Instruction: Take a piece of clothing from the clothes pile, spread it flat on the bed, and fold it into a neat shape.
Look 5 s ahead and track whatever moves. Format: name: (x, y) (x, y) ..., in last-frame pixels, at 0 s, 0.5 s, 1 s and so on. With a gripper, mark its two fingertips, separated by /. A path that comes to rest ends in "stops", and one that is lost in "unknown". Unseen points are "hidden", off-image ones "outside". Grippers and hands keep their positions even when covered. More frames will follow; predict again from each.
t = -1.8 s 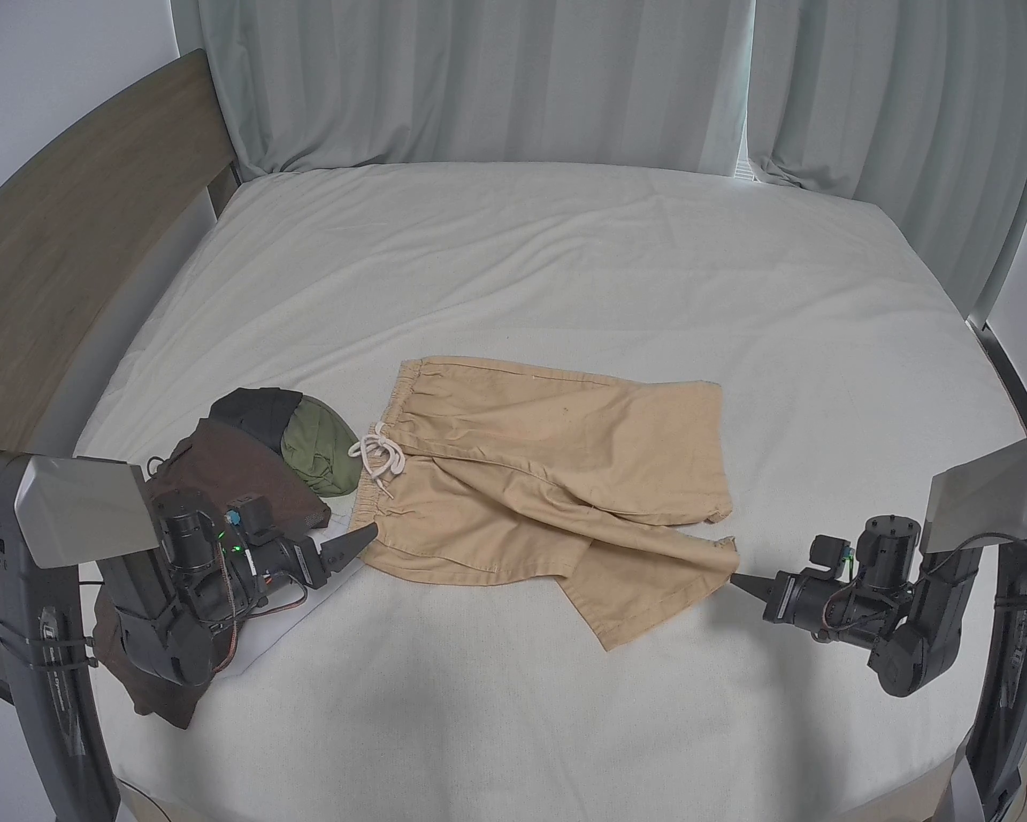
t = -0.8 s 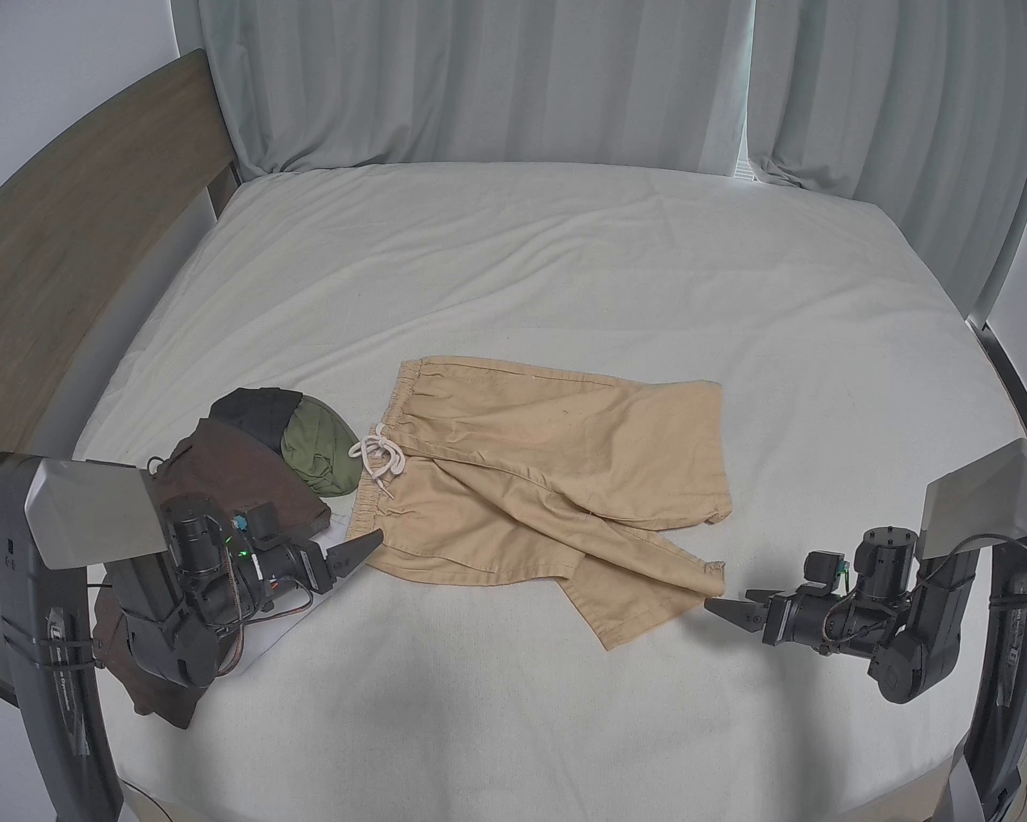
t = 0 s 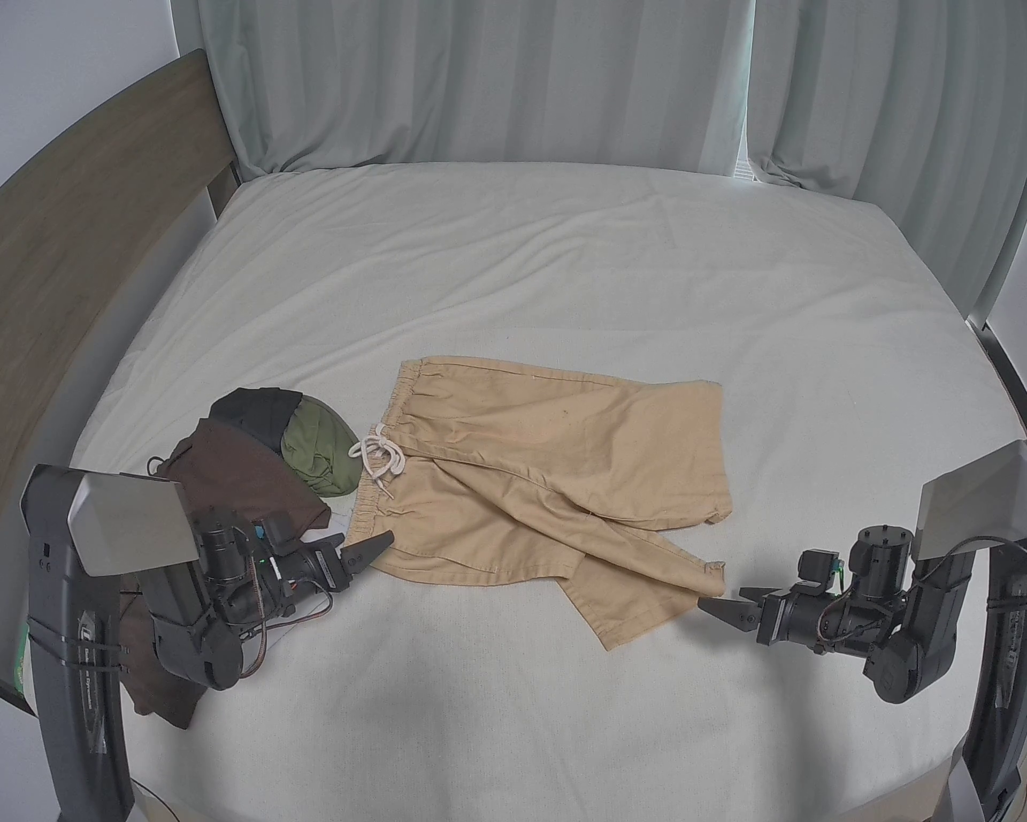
robot's left gripper: (343, 536)/(390, 535) (352, 539)/(399, 537) (372, 537)/(376, 537) (371, 536)/(375, 536) (369, 533)/(373, 533) (369, 532)/(373, 532) (365, 522)/(368, 522) (350, 532)/(354, 532) (353, 533)/(356, 533) stops
robot's right gripper: (702, 597)/(743, 587) (700, 596)/(741, 585) (676, 615)/(718, 602) (629, 630)/(670, 624) (595, 622)/(639, 618) (615, 628)/(618, 628) (643, 638)/(645, 638) (700, 655)/(702, 655) (639, 647)/(682, 644) (595, 632)/(640, 626) (617, 631)/(620, 631)

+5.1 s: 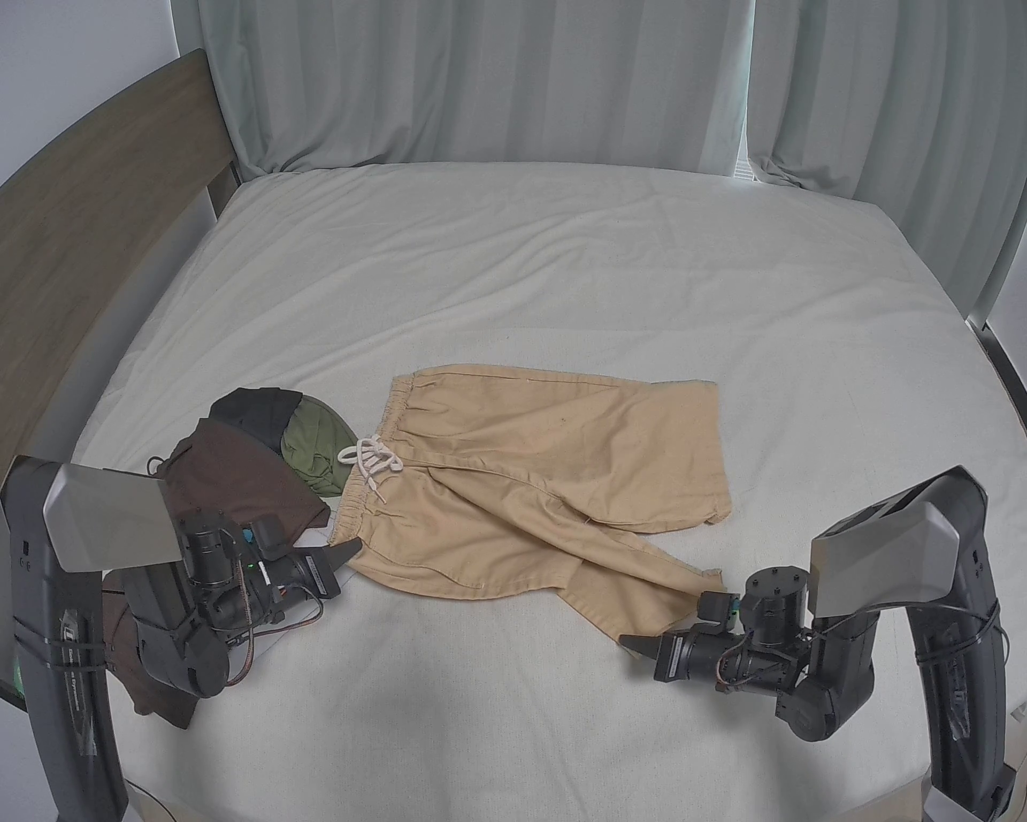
tan drawstring shorts: (541, 493) (544, 506) (549, 531) (550, 546) stops
robot's left gripper: (355, 541)/(359, 541) (353, 541)/(356, 541) (348, 596)/(352, 596) (347, 628)/(350, 629) (321, 616)/(370, 628) (320, 585)/(368, 595) (320, 586)/(368, 597) (322, 588)/(370, 599) stops
robot's right gripper: (623, 635)/(625, 634) (700, 650)/(703, 650) (748, 669)/(750, 669) (741, 694)/(743, 694) (724, 687)/(761, 682) (722, 586)/(754, 596) (709, 571)/(737, 580) (725, 528)/(750, 541) (724, 522)/(748, 533) (705, 568)/(732, 577) (704, 570)/(732, 581)

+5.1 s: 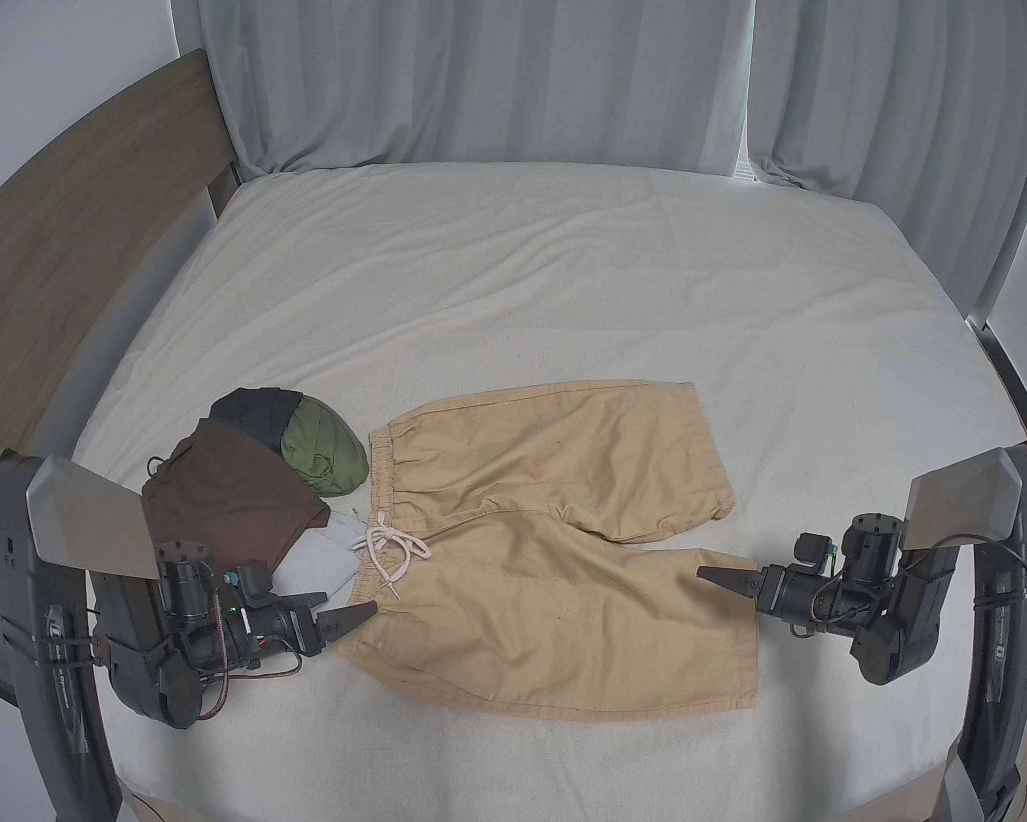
robot's left gripper: (325, 594)/(373, 605) (326, 594)/(373, 605) (326, 593)/(373, 604) (325, 592)/(373, 603) (325, 592)/(372, 603) (325, 591)/(372, 602) (326, 592)/(373, 603) (325, 590)/(372, 601) (324, 590)/(371, 600) (322, 592)/(369, 602) (327, 620)/(374, 631)
robot's right gripper: (702, 568)/(729, 578) (708, 538)/(733, 551) (719, 526)/(743, 540) (718, 538)/(743, 553) (714, 544)/(739, 560) (729, 538)/(734, 542) (735, 519)/(737, 520) (741, 509)/(742, 510) (739, 501)/(752, 509) (731, 470)/(762, 490) (724, 462)/(755, 479)

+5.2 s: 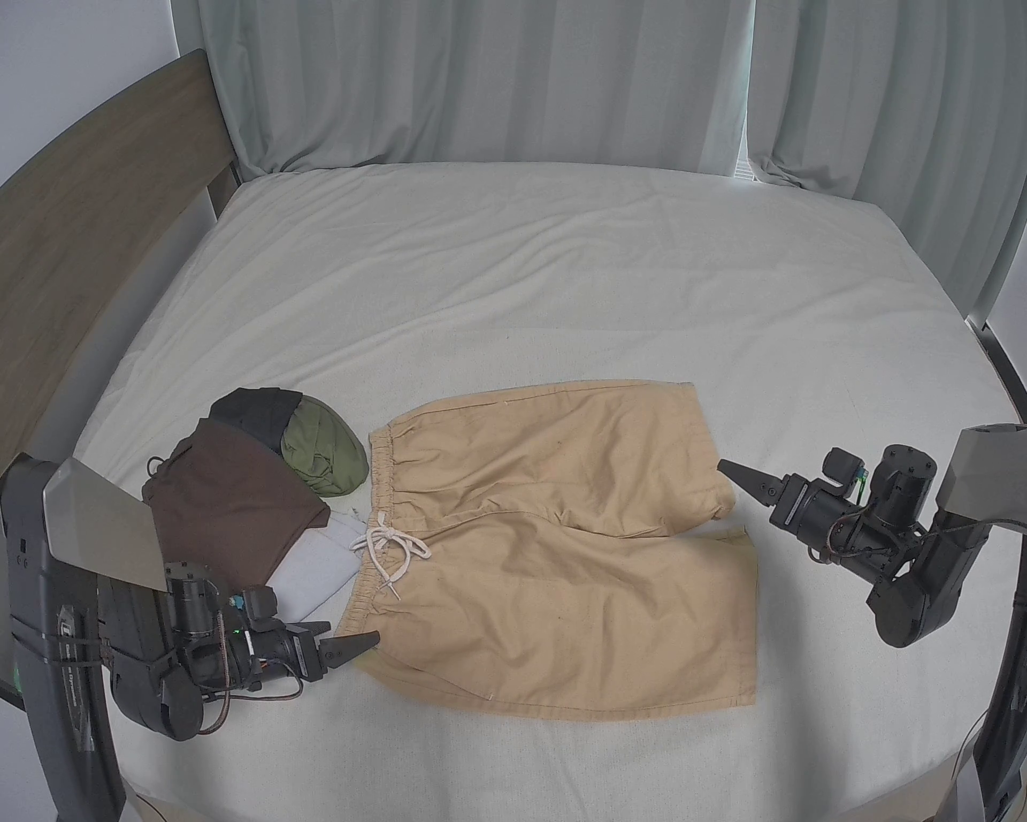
tan drawstring shorts: (554, 549) (554, 549) (554, 549) (554, 549) (554, 549) (554, 549) (554, 549) (552, 554) (550, 563) stops
robot's left gripper: (329, 624)/(376, 636) (336, 630)/(381, 641) (356, 636)/(359, 637) (356, 635)/(359, 636) (356, 635)/(359, 636) (356, 636)/(360, 636) (356, 635)/(360, 636) (349, 640)/(352, 641) (335, 662)/(338, 663) (335, 688)/(339, 690) (337, 682)/(340, 684)
robot's right gripper: (724, 461)/(755, 478) (724, 461)/(755, 478) (717, 527)/(755, 523) (714, 630)/(756, 611) (721, 688)/(763, 667) (709, 702)/(747, 682) (729, 692)/(731, 691) (733, 702)/(735, 701) (735, 704)/(738, 702) (742, 708)/(744, 707) (744, 689)/(746, 688)

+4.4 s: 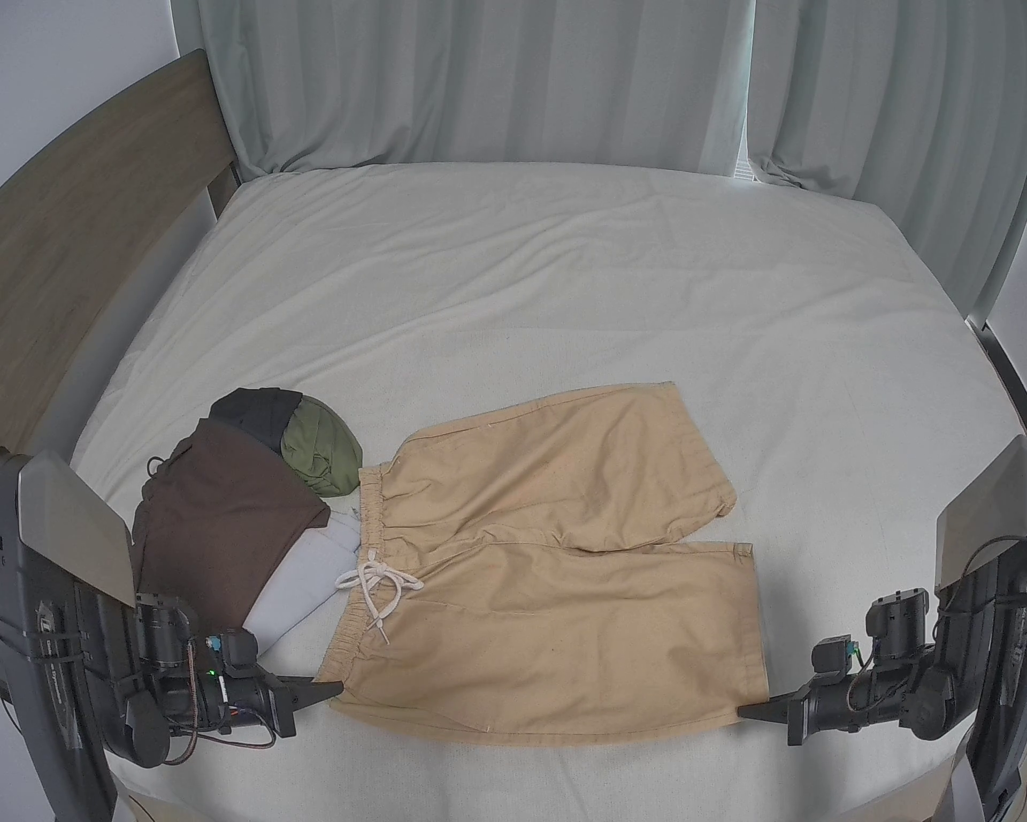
tan drawstring shorts: (549, 570) (549, 566) (549, 561) (549, 551) (548, 543) (544, 536) (543, 526) (545, 510) (549, 496) (553, 487) (555, 482)
robot's left gripper: (336, 683)/(339, 685) (336, 686)/(339, 689) (337, 654)/(341, 656) (342, 615)/(345, 615) (342, 596)/(346, 597) (333, 571)/(337, 572) (324, 542)/(328, 543) (329, 531)/(333, 531) (326, 517)/(330, 517) (331, 505)/(334, 504) (336, 496)/(339, 495)
robot's right gripper: (741, 707)/(743, 705) (744, 696)/(746, 695) (745, 664)/(747, 662) (741, 644)/(743, 642) (741, 617)/(744, 616) (734, 608)/(736, 607) (738, 590)/(740, 589) (743, 509)/(745, 508) (743, 431)/(745, 431) (734, 394)/(736, 395) (727, 378)/(729, 379)

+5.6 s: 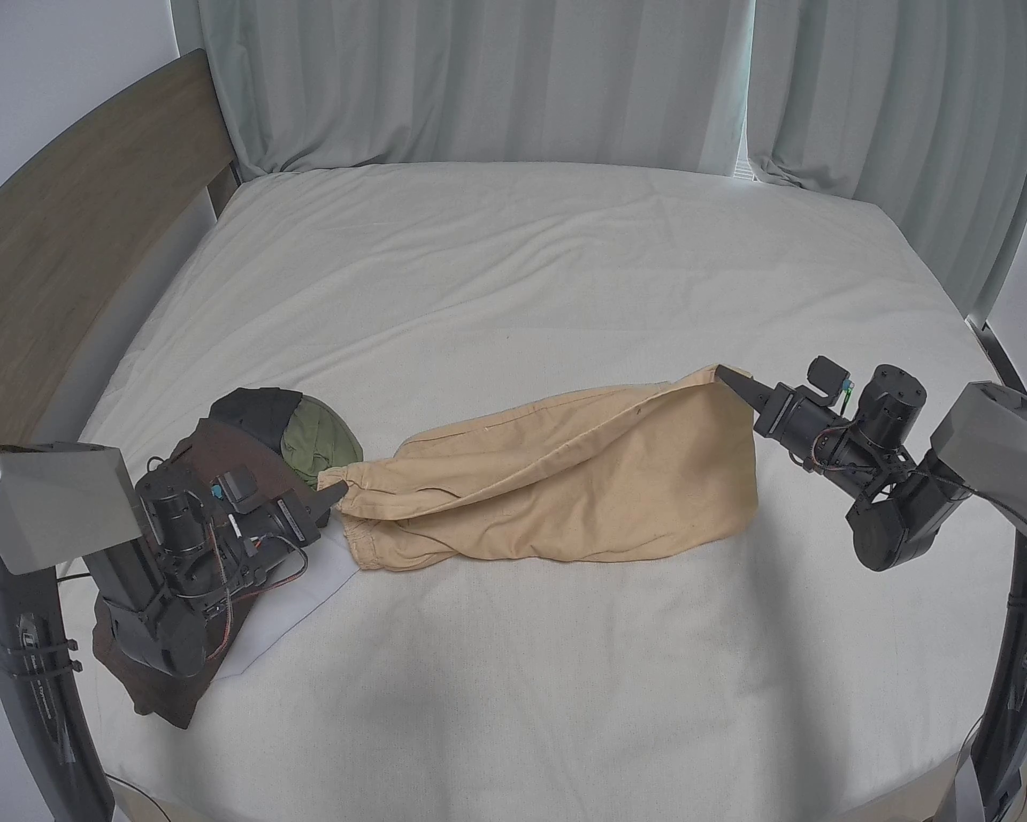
robot's left gripper: (339, 487)/(343, 485) (345, 480)/(348, 479) (348, 482)/(351, 480) (354, 481)/(357, 479) (334, 476)/(370, 453) (311, 460)/(348, 434) (327, 454)/(366, 428) (328, 456)/(385, 459) (324, 465)/(382, 473) stops
robot's right gripper: (722, 368)/(724, 368) (719, 365)/(721, 366) (707, 373)/(709, 374) (702, 382)/(704, 382) (689, 369)/(719, 381) (694, 381)/(727, 394) (704, 406)/(737, 420) (684, 461)/(721, 474) (654, 526)/(694, 535) (633, 548)/(675, 556) (605, 525)/(645, 540)

